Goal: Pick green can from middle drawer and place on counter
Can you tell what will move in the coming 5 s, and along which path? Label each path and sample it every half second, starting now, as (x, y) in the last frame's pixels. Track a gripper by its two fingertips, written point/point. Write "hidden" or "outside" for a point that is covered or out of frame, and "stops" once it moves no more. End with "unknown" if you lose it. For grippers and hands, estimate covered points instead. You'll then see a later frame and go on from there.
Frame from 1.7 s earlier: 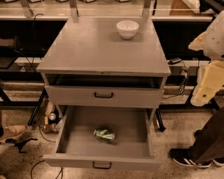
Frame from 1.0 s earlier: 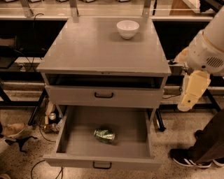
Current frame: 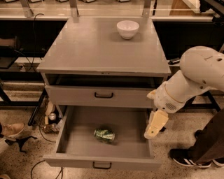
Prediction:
robot gripper: (147, 137)/(147, 96) (140, 142)/(143, 103) (132, 147)/(139, 111) (124, 148)/(136, 116) (117, 144)/(132, 114) (115, 143)/(131, 114) (109, 143)/(126, 114) (102, 142)/(119, 114) (98, 142)/(114, 116) (96, 143)/(111, 118) (95, 143)/(110, 121)

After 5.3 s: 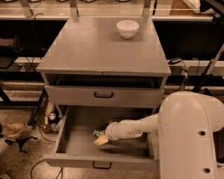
green can: (104, 135) (104, 135) (104, 134) (107, 131) (118, 123) (128, 116) (132, 113) (143, 98) (155, 84) (157, 68) (154, 62)
robot gripper: (96, 143)/(109, 122) (98, 139)/(105, 126) (98, 139)/(105, 127) (102, 136)/(108, 124) (112, 129)/(117, 116) (123, 122)/(127, 108) (126, 120)/(131, 106) (137, 106)/(142, 90) (148, 93)/(153, 74) (149, 78)/(154, 58) (147, 71)/(152, 51)

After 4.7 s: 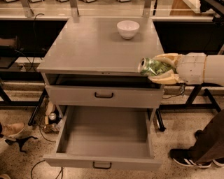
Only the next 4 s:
green can: (156, 68) (153, 58) (145, 51) (136, 46) (129, 47) (124, 48) (119, 50) (117, 50) (117, 50)
robot gripper: (149, 78)/(153, 58) (146, 68)/(151, 48) (138, 59)/(142, 39) (129, 53)/(133, 35) (123, 53)/(126, 37) (118, 54)/(121, 39) (113, 55)/(117, 41) (112, 56)/(117, 39) (112, 62)/(119, 35)

